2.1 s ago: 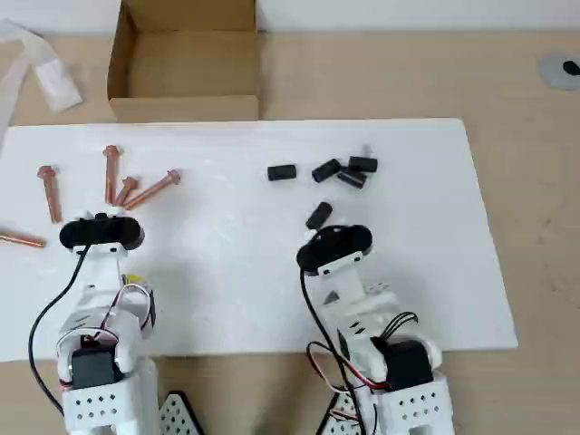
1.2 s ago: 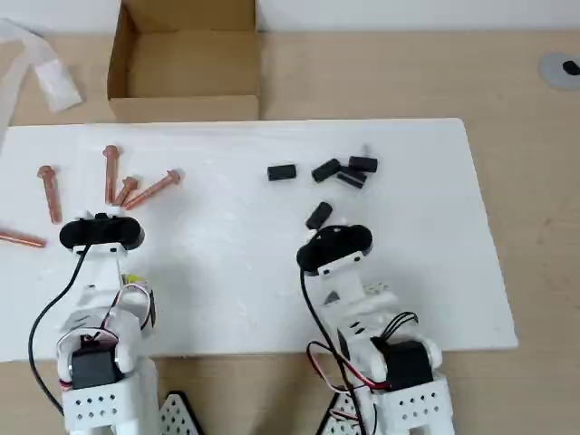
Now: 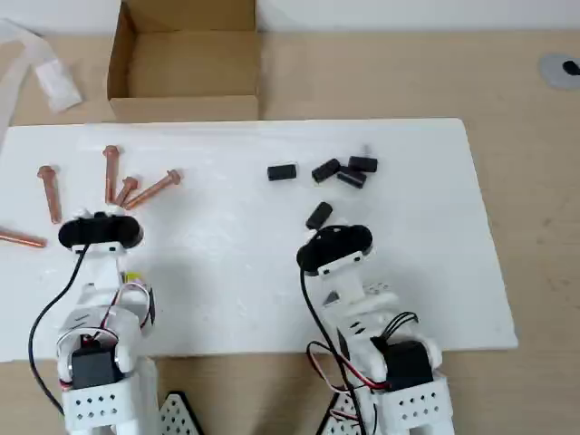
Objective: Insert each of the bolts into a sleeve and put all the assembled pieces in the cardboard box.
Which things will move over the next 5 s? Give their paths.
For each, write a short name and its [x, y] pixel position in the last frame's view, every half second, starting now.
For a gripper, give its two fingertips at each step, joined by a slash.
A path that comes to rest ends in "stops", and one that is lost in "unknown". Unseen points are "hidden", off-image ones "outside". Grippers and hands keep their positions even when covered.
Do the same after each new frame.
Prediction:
copper bolt: [17, 238] [17, 238] [17, 238] [17, 238] [18, 238] [20, 235] [23, 228] hidden hidden [15, 244] [13, 264]
left gripper: [101, 239]/[114, 239] [42, 258]/[82, 252] [0, 248]/[14, 227] [0, 243]/[11, 213] [0, 244]/[11, 214] [1, 240]/[11, 217] [3, 230]/[10, 220] [5, 221]/[15, 212] [3, 224]/[13, 215] [0, 229]/[11, 220] [0, 257]/[14, 246]
right gripper: [323, 251]/[333, 247] [328, 241]/[350, 235] [313, 209]/[344, 196] [281, 220]/[313, 195] [275, 217]/[308, 192] [275, 218]/[308, 193] [275, 219]/[308, 194] [273, 207]/[305, 182] [278, 192]/[300, 165] [285, 177]/[294, 148] [285, 185]/[289, 157]

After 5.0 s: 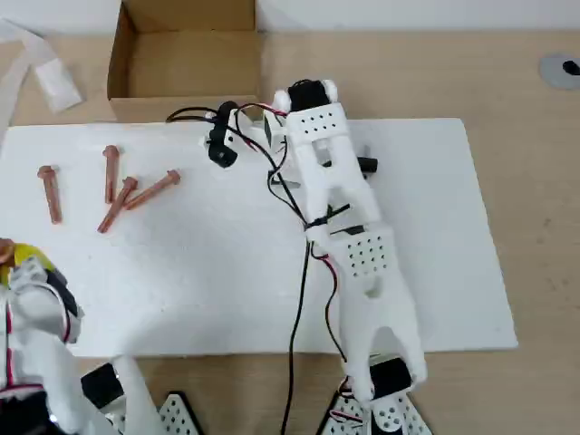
copper bolt: [13, 264] [15, 274] [15, 274] [15, 267] [22, 238] [59, 209] [119, 209] [179, 210] [216, 214] [219, 220] [221, 219]
black sleeve: [282, 172] [280, 170] [277, 171] [276, 171] hidden [259, 143] [254, 181] [249, 219] [247, 242] stops
left gripper: [0, 257]/[14, 246] [2, 266]/[18, 254] [2, 266]/[18, 254] [1, 259]/[16, 246] [6, 228]/[20, 216] [38, 196]/[54, 186] [98, 195]/[116, 187] [157, 195]/[178, 189] [195, 197]/[217, 194] [198, 201]/[220, 198] [202, 199]/[223, 197]
right gripper: [285, 185]/[289, 157] [283, 182]/[285, 162] [280, 181]/[281, 163] [272, 157]/[278, 142] [260, 131]/[277, 119] [255, 159]/[277, 147] [249, 195]/[271, 181] [242, 231]/[264, 215] [237, 253]/[260, 236] stops

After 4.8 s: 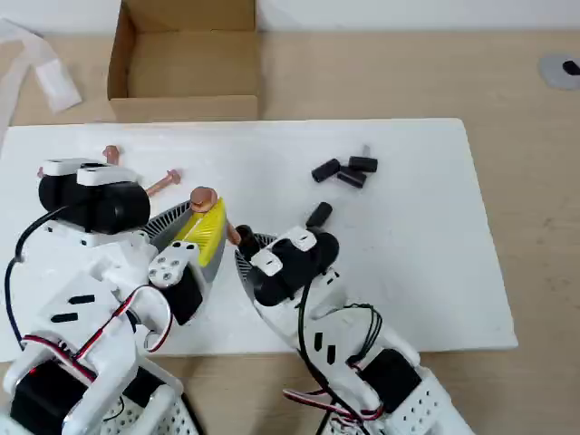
copper bolt: [219, 220] [224, 216] [229, 212] [234, 212] [240, 224] [252, 234] hidden hidden hidden hidden hidden
left gripper: [199, 201]/[221, 198] [206, 197]/[227, 194] [212, 192]/[233, 190] [218, 191]/[239, 190] [217, 208]/[247, 210] [205, 233]/[248, 241] [137, 222]/[168, 225] [64, 208]/[80, 204] [39, 210]/[52, 206] [25, 217]/[39, 213] [17, 212]/[32, 204]
right gripper: [237, 253]/[260, 236] [237, 253]/[260, 236] [237, 253]/[260, 236] [239, 254]/[261, 236] [240, 255]/[261, 236] [246, 249]/[266, 231] [232, 166]/[251, 153] [213, 75]/[229, 68] [215, 66]/[231, 60] [223, 77]/[239, 72] [225, 78]/[247, 71]

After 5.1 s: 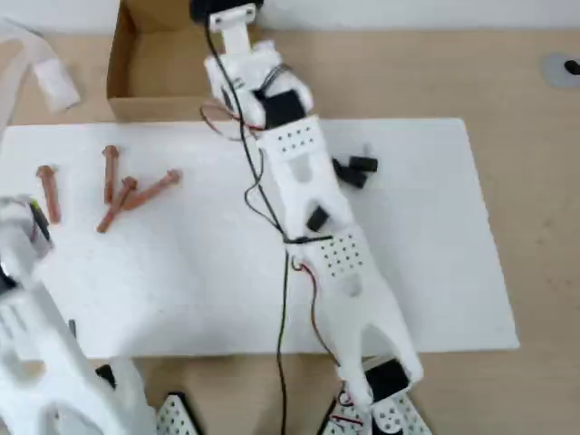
copper bolt: [50, 194] [50, 194] [50, 194] [50, 194] [52, 194] [55, 193] hidden [57, 207] [74, 230] stops
left gripper: [15, 210]/[31, 201] [4, 184]/[25, 172] [34, 187]/[58, 179] [35, 186]/[56, 179] [43, 186]/[59, 182] [48, 185]/[60, 182] [22, 157]/[34, 154] [49, 188]/[63, 186] [63, 211]/[77, 208] stops
right gripper: [225, 77]/[248, 70] [227, 81]/[253, 72] [227, 81]/[253, 72] [227, 81]/[253, 72] [227, 81]/[253, 72] [230, 93]/[259, 83] [290, 112]/[324, 109] [295, 188]/[333, 192] [300, 207]/[336, 213] [302, 207]/[336, 216] [309, 207]/[328, 214]

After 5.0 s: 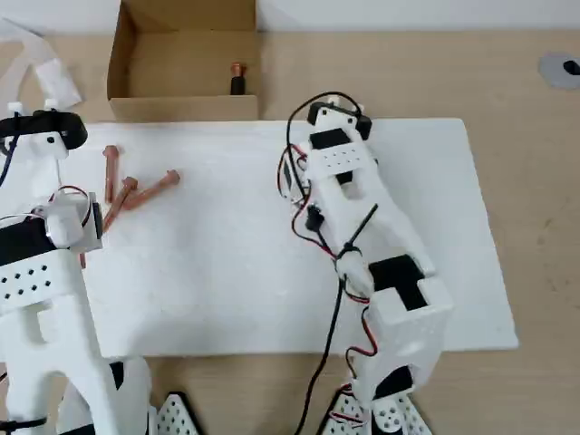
copper bolt: [75, 234] [75, 234] [64, 207] [60, 210] [98, 194] [136, 197] [190, 202] [189, 199] [177, 189] [186, 185] [188, 187]
black sleeve: [316, 217] [306, 215] [277, 185] hidden [251, 216] [221, 222] [217, 223] stops
left gripper: [64, 214]/[78, 211] [64, 214]/[78, 211] [53, 194]/[68, 190] [47, 199]/[63, 193] [81, 184]/[100, 175] [114, 184]/[139, 177] [168, 184]/[192, 183] [169, 180]/[191, 177] [156, 170]/[178, 165] [164, 167]/[186, 161] [167, 167]/[188, 162]
right gripper: [309, 207]/[328, 214] [301, 204]/[318, 211] [270, 173]/[288, 177] [249, 194]/[270, 188] [242, 222]/[263, 207] [210, 231]/[232, 215] [206, 232]/[227, 214] stops

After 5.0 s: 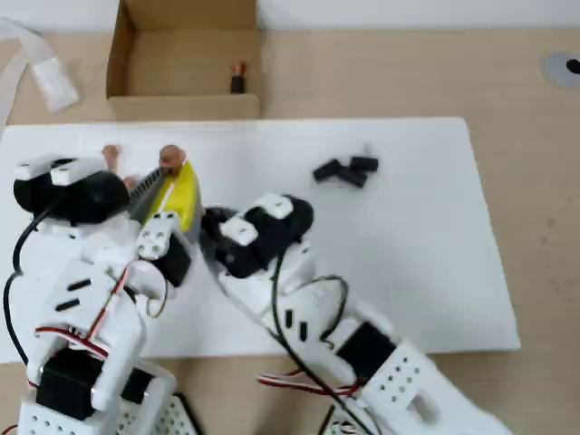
copper bolt: [188, 187] [195, 190] [206, 194] [217, 198] [205, 95] hidden hidden hidden hidden hidden hidden
black sleeve: [213, 222] [217, 223] [221, 218] [225, 212] hidden hidden hidden hidden hidden hidden hidden
left gripper: [167, 167]/[188, 162] [174, 171]/[197, 167] [176, 191]/[209, 189] [177, 210]/[221, 212] [79, 185]/[131, 177] [34, 191]/[86, 181] [39, 202]/[89, 193] [53, 182]/[96, 173] [78, 159]/[108, 150] [85, 164]/[112, 157] [92, 169]/[115, 163]
right gripper: [202, 231]/[224, 211] [207, 233]/[227, 213] [210, 225]/[231, 207] [213, 217]/[235, 201] [198, 108]/[217, 97] [201, 74]/[218, 65] [208, 86]/[230, 76] [208, 84]/[253, 64] [211, 74]/[256, 50] [213, 76]/[256, 54] [216, 79]/[256, 59]

